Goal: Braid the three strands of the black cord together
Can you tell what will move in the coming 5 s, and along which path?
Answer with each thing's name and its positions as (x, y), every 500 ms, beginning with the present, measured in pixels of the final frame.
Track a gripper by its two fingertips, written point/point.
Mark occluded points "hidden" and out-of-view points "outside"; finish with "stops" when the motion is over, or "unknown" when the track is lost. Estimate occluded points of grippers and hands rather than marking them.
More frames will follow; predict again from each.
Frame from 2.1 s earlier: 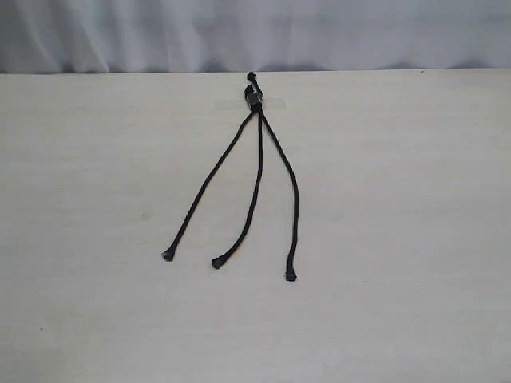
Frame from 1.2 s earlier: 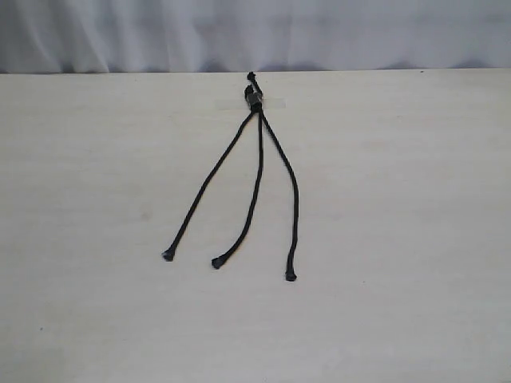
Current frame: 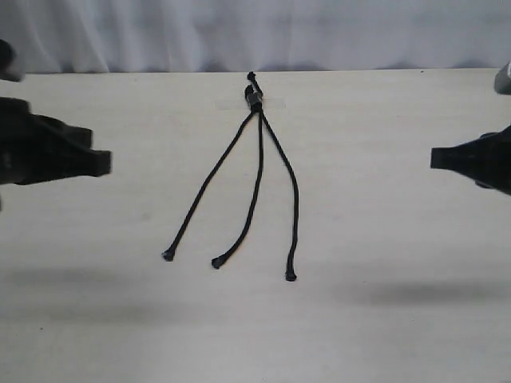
black cord strand: (208, 180) (208, 180) (208, 180) (208, 180) (208, 181) (208, 181) (208, 181) (208, 181) (207, 181) (242, 175) (286, 167)
black cord strand: (255, 192) (255, 192) (251, 192) (211, 162) (176, 151) (182, 168) (182, 168) (182, 168) (182, 168) (186, 171) (190, 174)
robot's left gripper: (83, 138)/(83, 138) (237, 225)/(256, 239) (239, 240)/(240, 241) (164, 154)/(165, 155) (125, 177)/(126, 178) (112, 197)/(140, 207) (86, 106)/(95, 109) (35, 70)/(36, 70) stops
robot's right gripper: (464, 156)/(467, 156) (432, 192)/(435, 192) (432, 188)/(435, 188) (432, 188)/(435, 188) (432, 188)/(435, 188) (428, 188)/(432, 188) (292, 160)/(295, 159) (178, 199)/(197, 189) (174, 222)/(203, 206) (220, 178)/(223, 176) (352, 138)/(355, 137)

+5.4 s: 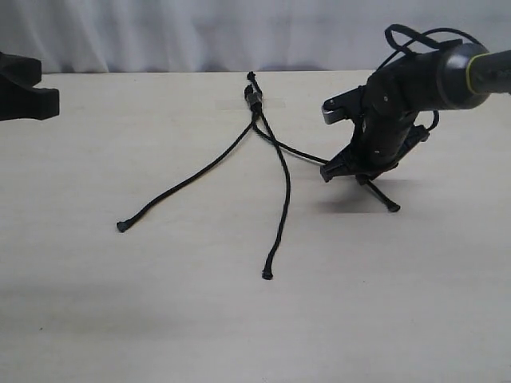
black cord strand: (322, 161) (322, 161) (322, 161) (321, 162) (321, 162) (315, 167) (309, 172) stops
black cord strand: (194, 176) (194, 176) (194, 176) (194, 176) (194, 176) (194, 176) (203, 179) (225, 184) (246, 190) stops
black cord strand: (287, 191) (287, 191) (287, 191) (285, 191) (282, 190) (250, 171) (231, 159) (241, 165) (250, 172) (248, 180) (244, 188)
robot's left gripper: (36, 70)/(37, 70) (39, 92)/(65, 97) (191, 165)/(215, 178) (273, 223)/(292, 239) (277, 239)/(286, 249) (244, 197)/(245, 198) (152, 146)/(153, 146) (153, 188)/(153, 188) (233, 205)/(234, 206) (192, 196)/(202, 202) (188, 110)/(193, 113)
robot's right gripper: (362, 179)/(369, 176) (359, 119)/(386, 111) (390, 116)/(394, 115) (433, 159)/(437, 159) (435, 153)/(439, 153) (434, 148)/(437, 148) (434, 148)/(437, 148) (434, 148)/(437, 147) (432, 148)/(435, 148) (432, 148)/(435, 148) (359, 146)/(363, 146)

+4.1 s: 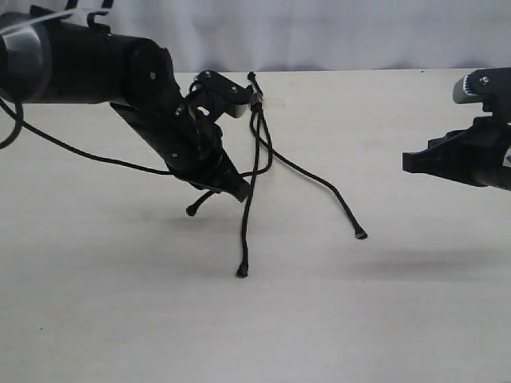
black cord strand: (307, 173) (307, 173) (307, 173) (307, 173) (307, 173) (307, 173) (307, 173) (275, 186) (269, 188) (274, 188) (275, 188)
black cord strand: (251, 191) (250, 191) (249, 191) (249, 191) (252, 190) (265, 185) (278, 179) (258, 189) (259, 187) (267, 189) (268, 190)
black cord strand: (252, 173) (247, 182) (244, 188) (244, 188) (245, 188) (253, 188) (260, 188) (234, 183) (240, 185) (248, 186) (249, 186)
robot's left gripper: (224, 190)/(225, 191) (186, 199)/(206, 212) (174, 73)/(175, 73) (112, 68)/(112, 68) (111, 64)/(111, 64) stops
robot's right gripper: (432, 148)/(435, 148) (432, 148)/(435, 147) (330, 152)/(334, 151) (234, 227)/(260, 213) (239, 245)/(251, 238) (282, 186)/(285, 184) (339, 174)/(341, 172) (307, 219)/(309, 217) (291, 211)/(293, 209) (315, 215)/(336, 201) (349, 101)/(353, 99)

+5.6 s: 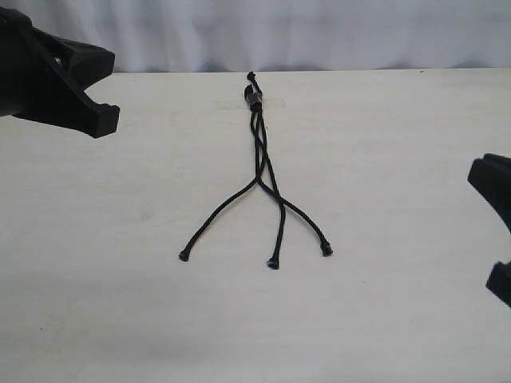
robot's left gripper: (110, 62)/(111, 62) (110, 62)/(111, 62) (110, 62)/(111, 62) (110, 62)/(111, 62) (110, 62)/(111, 62) (110, 62)/(111, 62) outside outside outside outside outside
robot's right gripper: (471, 169)/(475, 167) (478, 224)/(481, 222) (499, 218)/(503, 217) outside outside outside stops

